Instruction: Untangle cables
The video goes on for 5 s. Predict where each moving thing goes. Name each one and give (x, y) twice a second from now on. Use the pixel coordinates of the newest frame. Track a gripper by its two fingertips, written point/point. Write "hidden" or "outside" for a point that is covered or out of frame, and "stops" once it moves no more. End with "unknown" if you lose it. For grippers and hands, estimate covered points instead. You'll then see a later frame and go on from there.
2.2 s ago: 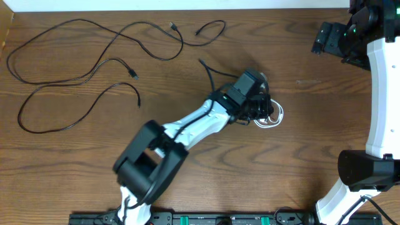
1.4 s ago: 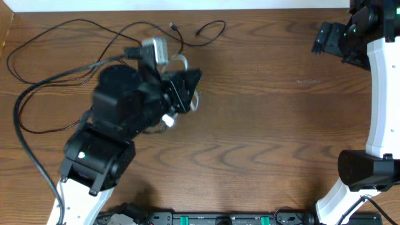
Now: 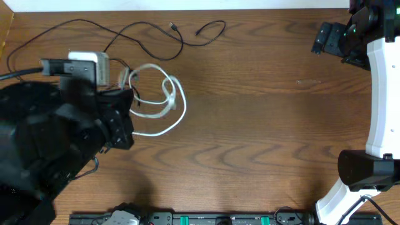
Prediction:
white coiled cable: (154, 99) (154, 116) (136, 107) (84, 121) (66, 118) (84, 114) (69, 133) (57, 135) (47, 146) (29, 164) (25, 164)
robot's left gripper: (130, 89)/(132, 89) (136, 81)/(137, 81) (113, 78)/(115, 77) (37, 87)/(39, 86) (43, 92)/(43, 90) (60, 86)/(60, 85) (52, 106)/(52, 105) (25, 123)/(25, 121) (12, 159)/(12, 158) outside outside

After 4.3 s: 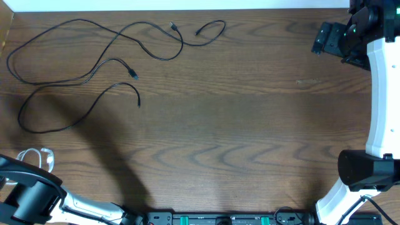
white coiled cable: (31, 164) (27, 164) (23, 164) (21, 164) (23, 164) (24, 164) (24, 163) (21, 158) (23, 151) (23, 160) (19, 157)
robot's left gripper: outside outside (1, 160)/(6, 139) (3, 161)/(9, 141) (13, 177)/(19, 153) (14, 193)/(18, 169) (24, 186)/(26, 167) (25, 170)/(26, 166) (22, 162)/(24, 154) (19, 185)/(23, 170) (3, 181)/(9, 156)

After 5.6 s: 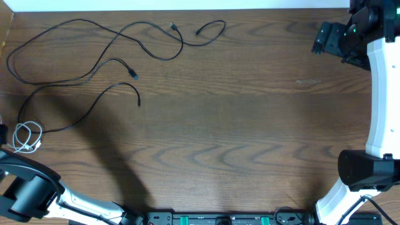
white coiled cable: (24, 137) (19, 148) (19, 147) (23, 143) (23, 148) (23, 151) stops
robot's left gripper: outside/(2, 144) outside outside (6, 173)/(8, 141) (18, 173)/(11, 142) (25, 152)/(10, 124) (14, 149)/(1, 119) (57, 103)/(67, 72) (128, 101)/(159, 88) (145, 112)/(181, 106) (107, 170)/(146, 164)

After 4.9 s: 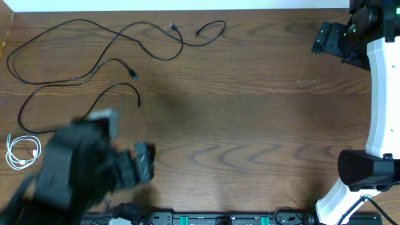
robot's left gripper: (113, 155)/(152, 149) (95, 199)/(132, 196) (95, 200)/(132, 197) (92, 198)/(132, 196) (114, 150)/(152, 161) (120, 135)/(155, 142) (121, 127)/(155, 133) (120, 127)/(152, 129) (119, 126)/(151, 126) (118, 126)/(151, 127) (116, 127)/(148, 127)

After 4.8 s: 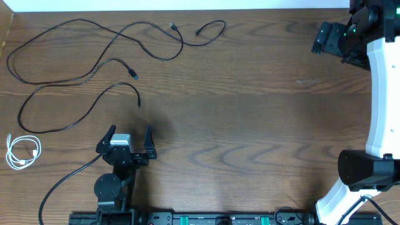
robot's right gripper: (320, 48)/(358, 61) (320, 48)/(358, 61) (320, 48)/(358, 61) (320, 48)/(358, 61) (313, 49)/(351, 60) (301, 46)/(342, 54) (316, 51)/(364, 59) (305, 85)/(346, 93) (308, 115)/(341, 123) (303, 121)/(334, 125) (303, 121)/(335, 123)

